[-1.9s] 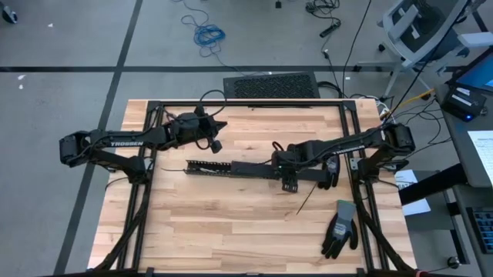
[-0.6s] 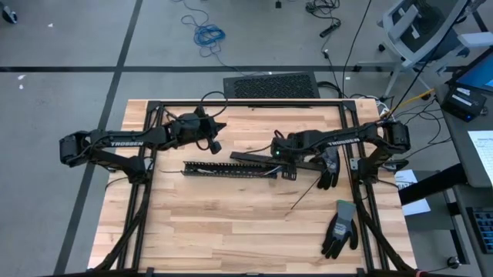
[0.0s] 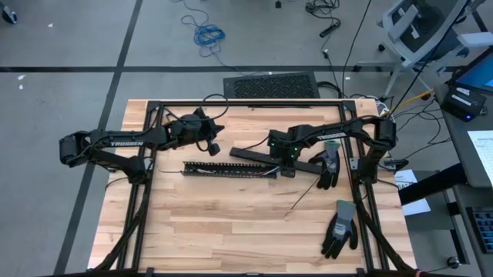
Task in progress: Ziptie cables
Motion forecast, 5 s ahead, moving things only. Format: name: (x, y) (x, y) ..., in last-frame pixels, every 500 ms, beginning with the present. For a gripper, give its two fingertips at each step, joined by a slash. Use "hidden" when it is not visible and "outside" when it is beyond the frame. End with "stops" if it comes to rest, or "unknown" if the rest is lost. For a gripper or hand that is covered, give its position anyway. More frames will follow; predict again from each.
flat black duct cover: (277, 161) (275, 159) (276, 159) (281, 128) (281, 139) (280, 143) stops
robot's right gripper: (283, 171)/(284, 160) (282, 168)/(283, 162) (283, 163)/(283, 163) (291, 129)/(291, 129) (289, 144)/(290, 138) (287, 155)/(288, 144) (267, 150)/(270, 137) (266, 152)/(267, 139) (259, 143)/(260, 130) (258, 152)/(258, 140) (261, 150)/(261, 143)

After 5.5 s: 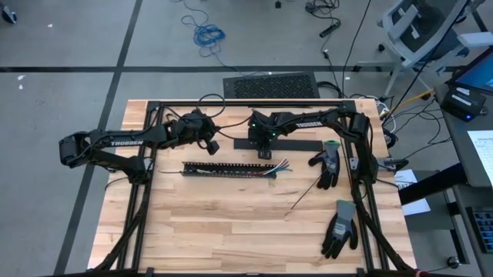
flat black duct cover: (278, 145) (283, 133) (289, 120) (293, 111) (293, 111) (290, 115) (284, 128) (277, 145) (272, 155) stops
robot's left gripper: (221, 129)/(221, 129) (221, 129)/(221, 129) (221, 129)/(221, 129) (218, 133)/(218, 133) (218, 132)/(218, 132) (218, 132)/(218, 132) (218, 134)/(218, 134) (220, 138)/(220, 138) stops
robot's right gripper: (260, 150)/(260, 142) (262, 140)/(262, 139) (265, 132)/(266, 127) (280, 101)/(284, 96) (287, 108)/(287, 108) (289, 111)/(289, 111) (276, 131)/(276, 131) (271, 153)/(271, 153) (259, 143)/(259, 141) (251, 156)/(252, 144) (244, 160)/(244, 145)

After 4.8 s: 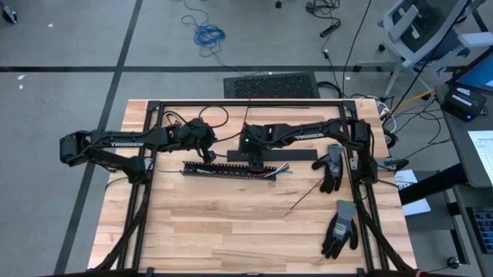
flat black duct cover: (272, 155) (272, 155) (272, 155) (272, 156) (271, 154) (270, 152) (276, 148) (278, 166) (277, 174) stops
robot's left gripper: (217, 141)/(217, 141) (217, 140)/(217, 140) (217, 140)/(217, 140) (217, 139)/(217, 139) (216, 138)/(216, 138) (216, 138)/(216, 138) (215, 131)/(215, 131) (216, 124)/(216, 124) (220, 133)/(220, 133) (219, 162)/(219, 162) (223, 166)/(223, 166)
robot's right gripper: (248, 160)/(249, 146) (242, 162)/(243, 148) (245, 165)/(245, 152) (247, 163)/(246, 155) (247, 163)/(246, 155) (242, 158)/(243, 149) (246, 152)/(247, 143) (246, 167)/(247, 158) (244, 174)/(246, 165) stops

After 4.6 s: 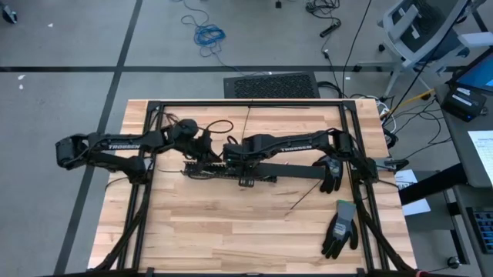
flat black duct cover: (277, 170) (277, 172) (277, 174) (277, 176) (281, 177) (291, 175) stops
robot's right gripper: (244, 172)/(245, 163) (245, 174)/(246, 165) (246, 175)/(247, 166) (246, 179)/(248, 170) (246, 179)/(248, 169) (258, 178)/(259, 169) (260, 174)/(261, 165) stops

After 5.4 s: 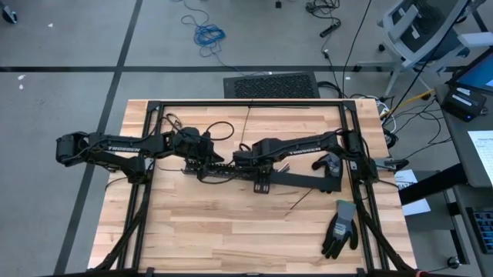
robot's left gripper: (224, 161)/(224, 161) (224, 160)/(224, 160) (224, 160)/(224, 160) (236, 164)/(236, 164) (247, 173)/(247, 173) (252, 174)/(252, 174) (253, 175)/(253, 175) (253, 174)/(253, 174) (253, 173)/(253, 173) (254, 170)/(254, 170) (251, 157)/(251, 157)
robot's right gripper: (262, 180)/(263, 170) (261, 177)/(263, 168) (264, 178)/(266, 169) (265, 178)/(266, 169) (264, 178)/(266, 169) (264, 178)/(265, 169) (265, 178)/(266, 169) (264, 179)/(266, 168) (263, 179)/(264, 165) (260, 175)/(260, 161) (264, 161)/(266, 146)

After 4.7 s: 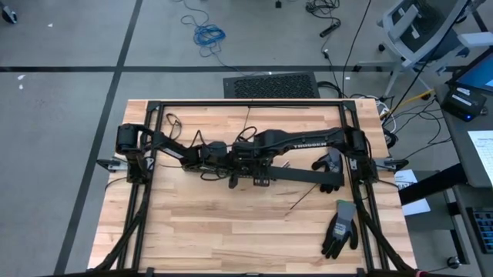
robot's left gripper: (255, 170)/(255, 170) (240, 146)/(240, 146) (199, 156)/(199, 156) (209, 140)/(209, 140) (171, 153)/(171, 153) (182, 158)/(182, 158) (184, 160)/(184, 160) (178, 163)/(178, 163) stops
robot's right gripper: (259, 174)/(260, 160) (280, 155)/(283, 142) (304, 163)/(304, 163) (301, 166)/(301, 166) (295, 165)/(295, 165) (300, 158)/(300, 158) (337, 167)/(337, 167) (347, 175)/(347, 175) (345, 171)/(345, 171) (349, 178)/(349, 178) (343, 171)/(343, 171)

